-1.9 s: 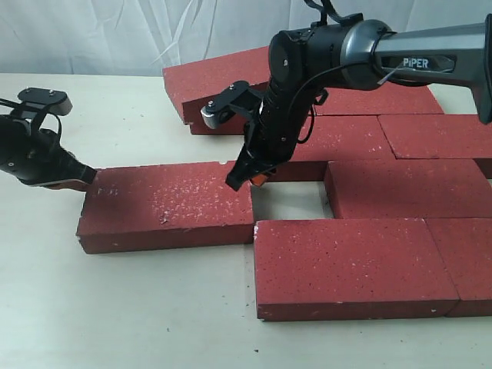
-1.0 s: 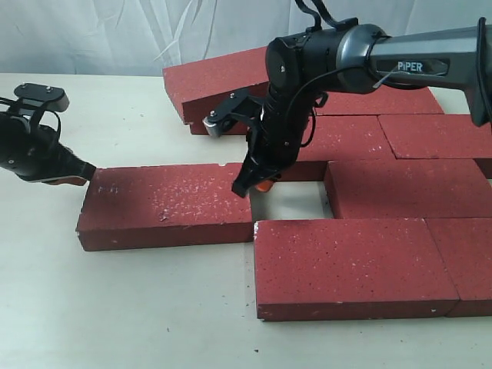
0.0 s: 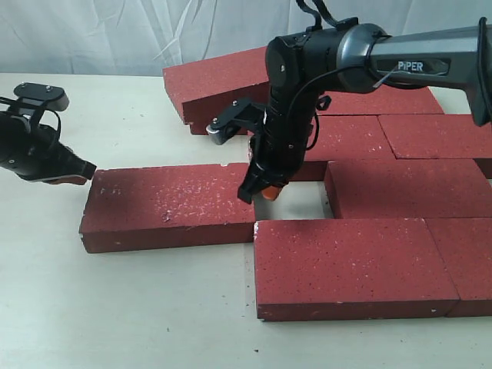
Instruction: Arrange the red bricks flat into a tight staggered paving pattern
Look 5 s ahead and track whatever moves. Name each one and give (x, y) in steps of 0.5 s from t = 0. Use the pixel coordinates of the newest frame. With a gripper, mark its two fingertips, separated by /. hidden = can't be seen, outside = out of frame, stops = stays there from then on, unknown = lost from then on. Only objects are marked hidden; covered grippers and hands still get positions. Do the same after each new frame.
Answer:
robot's left gripper: (87, 179)/(87, 179) (87, 178)/(87, 178) (87, 178)/(87, 178) (87, 178)/(87, 178) (87, 178)/(87, 178) (87, 178)/(87, 178) (89, 183)/(89, 183) (92, 195)/(92, 195) (96, 192)/(96, 192) (106, 190)/(106, 190) (104, 192)/(104, 192)
robot's right gripper: (267, 200)/(267, 200) (229, 127)/(229, 127) (232, 151)/(232, 151) (236, 156)/(236, 156) (239, 163)/(239, 163) (240, 161)/(240, 161) (239, 142)/(239, 142) (302, 168)/(302, 168) (304, 186)/(304, 185) (300, 183)/(300, 183) (245, 213)/(245, 213)

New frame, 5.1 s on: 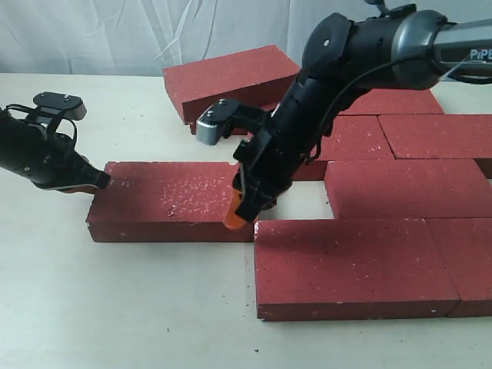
red brick with white speckles: (175, 202) (175, 202) (182, 203) (191, 206) (197, 204) (224, 202) (248, 201) (257, 201) stops
robot's left gripper: (104, 192)/(104, 192) (104, 191)/(104, 191) (106, 196)/(107, 196) (112, 199)/(112, 199) (118, 195)/(118, 195) (145, 192)/(146, 192) (168, 199)/(168, 199) (178, 197)/(178, 197) (177, 196)/(178, 196) (170, 192)/(170, 192) (131, 140)/(131, 140)
robot's right gripper: (229, 227)/(229, 227) (217, 255)/(217, 255) (236, 236)/(236, 236) (240, 202)/(240, 202) (301, 146)/(301, 146) (301, 141)/(301, 141) (301, 141)/(301, 141) (301, 141)/(301, 141) (301, 141)/(301, 141) (301, 141)/(301, 141) (295, 94)/(295, 94)

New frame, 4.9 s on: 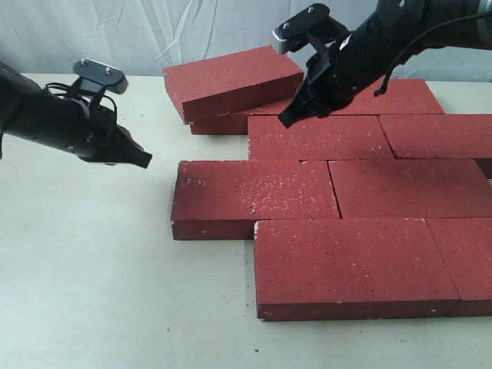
plain red brick: (232, 83) (232, 83) (232, 83) (232, 83) (229, 83) (213, 81) (183, 87) (125, 115) (115, 131) (108, 142) (108, 147)
robot's left gripper: (144, 158)/(145, 158) (115, 94)/(115, 94) (137, 79)/(138, 79) (155, 96)/(155, 96) (176, 105)/(176, 105) (167, 90)/(168, 90) (111, 88)/(111, 88) (55, 116)/(55, 116) (38, 130)/(38, 130) (30, 134)/(30, 134) (18, 128)/(18, 128)
robot's right gripper: (296, 118)/(296, 118) (314, 0)/(314, 0) (322, 9)/(322, 9) (310, 62)/(310, 62) (298, 75)/(298, 75) (300, 76)/(300, 76) (253, 88)/(253, 88) (201, 125)/(201, 125) (189, 149)/(189, 149) (184, 135)/(184, 135) (182, 134)/(182, 134)

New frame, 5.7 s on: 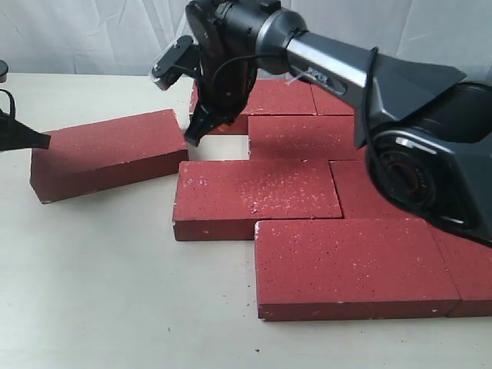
plain red brick: (108, 155) (108, 155) (108, 155) (108, 155) (102, 155) (105, 153) (106, 153) (119, 151) (129, 151) (134, 153) (135, 154)
robot's left gripper: (17, 133)/(17, 133) outside (6, 152)/(6, 152) (23, 164)/(23, 164) (29, 161)/(30, 161) (25, 159)/(25, 159) (33, 160)/(34, 160) (49, 149)/(49, 149) (58, 149)/(58, 149) stops
robot's right gripper: (225, 128)/(225, 128) (204, 115)/(204, 115) (203, 130)/(203, 129) (190, 150)/(190, 150) (185, 158)/(185, 158) (184, 137)/(184, 137) (185, 145)/(185, 145) (195, 151)/(195, 150) (216, 149)/(216, 149) (232, 116)/(232, 116) (268, 131)/(268, 130)

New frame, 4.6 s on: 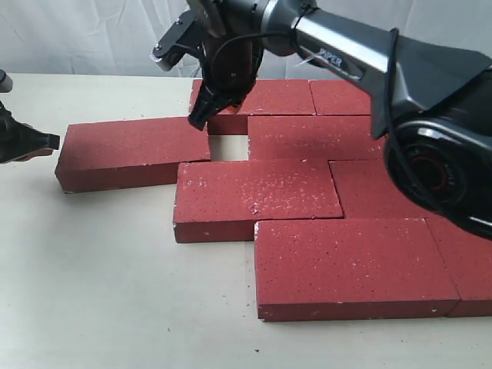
plain red brick: (135, 154) (135, 154) (135, 154) (136, 153) (143, 153) (161, 151) (173, 150) stops
robot's left gripper: (54, 149)/(54, 149) (55, 148)/(55, 148) (52, 148)/(52, 148) (52, 149)/(52, 149) (80, 158)/(81, 158) (91, 156)/(92, 156) (111, 150)/(111, 150) (114, 152)/(115, 152) (105, 143)/(105, 143) (97, 132)/(97, 132) (123, 135)/(123, 135)
robot's right gripper: (232, 110)/(232, 110) (272, 128)/(272, 128) (312, 119)/(312, 119) (302, 108)/(302, 108) (300, 106)/(300, 106) (300, 106)/(300, 106) (300, 106)/(300, 106) (300, 106)/(300, 106) (300, 106)/(300, 106) (273, 138)/(274, 138) (305, 172)/(305, 172)

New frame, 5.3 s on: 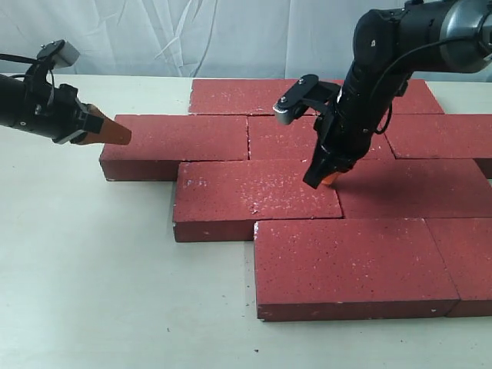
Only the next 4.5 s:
robot's left gripper: (132, 140)/(132, 140) (133, 139)/(133, 139) (134, 138)/(134, 138) (134, 138)/(134, 138) (136, 116)/(136, 116) (29, 70)/(29, 70) outside outside outside outside
robot's right gripper: (321, 181)/(321, 181) (319, 179)/(319, 179) (293, 208)/(293, 208) (286, 186)/(286, 186) (266, 108)/(266, 108) (449, 93)/(449, 93) outside outside outside outside

